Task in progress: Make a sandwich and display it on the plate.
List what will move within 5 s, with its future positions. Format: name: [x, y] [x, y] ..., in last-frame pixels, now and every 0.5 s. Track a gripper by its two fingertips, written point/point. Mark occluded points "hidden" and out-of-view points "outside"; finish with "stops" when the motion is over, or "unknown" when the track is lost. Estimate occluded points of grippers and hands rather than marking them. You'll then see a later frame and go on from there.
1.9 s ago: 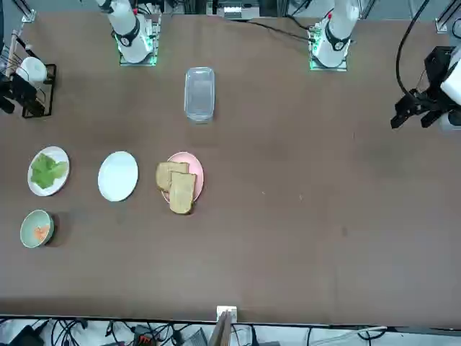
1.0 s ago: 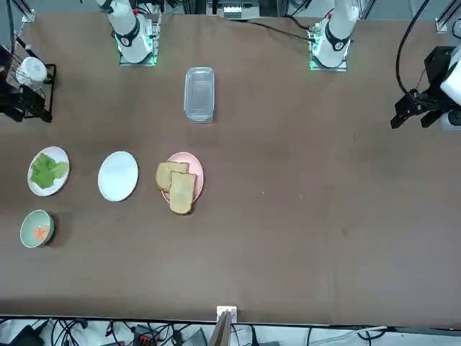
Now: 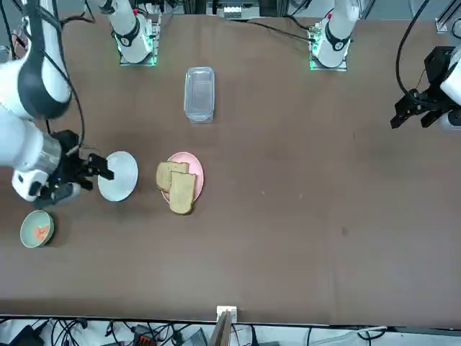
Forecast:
left gripper: [113, 177]/[91, 188] [122, 187]/[101, 200] [130, 194]/[111, 208] [140, 197]/[124, 216] [149, 202]/[133, 221] [155, 201]/[141, 221] [159, 201]/[146, 220] [165, 200]/[153, 219] [174, 202]/[161, 221] [179, 206]/[167, 223] [181, 205]/[170, 223]

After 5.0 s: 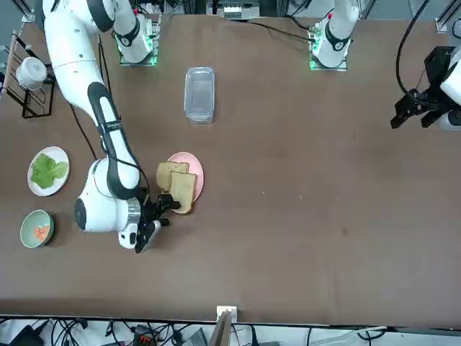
left gripper: [181, 205]/[170, 223] [181, 204]/[171, 221] [182, 203]/[172, 220] [182, 201]/[174, 217] [183, 200]/[175, 214] [183, 198]/[177, 210] [183, 198]/[178, 210] [182, 200]/[178, 209] [181, 202]/[178, 209] [179, 204]/[177, 210] [176, 206]/[174, 212]

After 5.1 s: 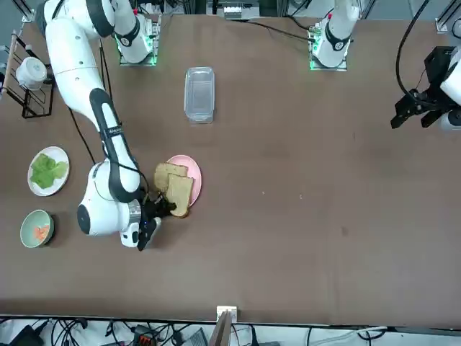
light bread slice: [179, 195] [165, 194] [147, 192] [129, 191] [111, 194] [101, 193] [95, 185] [95, 184] [100, 179] [105, 176] [107, 176]
left gripper: [176, 206]/[174, 212] [162, 204]/[159, 209] [143, 201]/[141, 206] [123, 199]/[121, 204] [101, 202]/[100, 205] [91, 201]/[90, 203] [85, 191]/[84, 193] [85, 188]/[83, 190] [91, 181]/[89, 183] [95, 178]/[93, 180] [97, 177]/[96, 179]

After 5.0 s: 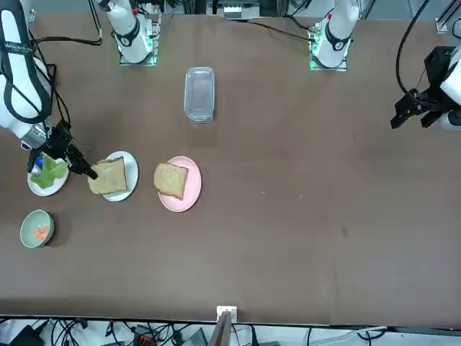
light bread slice: [107, 176] [110, 177] [112, 178] [116, 178] [119, 179] stops
left gripper: [97, 177]/[96, 179] [100, 177]/[98, 180] [101, 178]/[98, 179] [97, 179]/[95, 174] [94, 180]/[91, 169] [80, 176]/[77, 166] [59, 168]/[56, 164] [33, 172]/[30, 169] [37, 191]/[19, 200] [44, 201]/[25, 211] [51, 208]/[38, 217]

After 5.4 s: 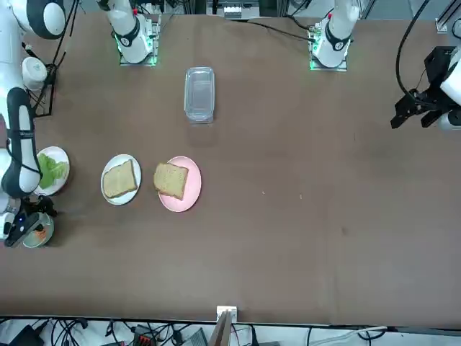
green bowl: [37, 229] [34, 229] [31, 227] [38, 221] [73, 204] [99, 190] [116, 182] [120, 179] stops
orange shrimp pieces: [41, 233] [38, 231] [34, 227] [31, 224] hidden hidden hidden hidden hidden hidden hidden
left gripper: [57, 213]/[48, 221] [54, 213]/[47, 218] [50, 210]/[44, 215] [55, 204]/[51, 209] [83, 190]/[80, 194] [106, 178]/[104, 182] [122, 169]/[120, 173] [125, 167]/[123, 170] [123, 166]/[121, 169] [121, 165]/[119, 169] [118, 164]/[117, 168]

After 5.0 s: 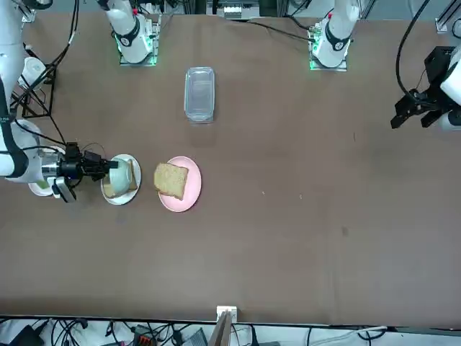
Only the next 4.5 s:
green bowl: [120, 177] [116, 174] [115, 175] [114, 175] [113, 173] [112, 171] [110, 171] [107, 172] [102, 173] [81, 178]
left gripper: [118, 164]/[117, 168] [112, 161]/[112, 165] [112, 162]/[111, 166] [110, 161]/[109, 165] [109, 159]/[108, 163] [108, 156]/[107, 160] [106, 157]/[104, 160] [103, 158]/[102, 161] [98, 159]/[96, 163] [80, 165]/[78, 169]

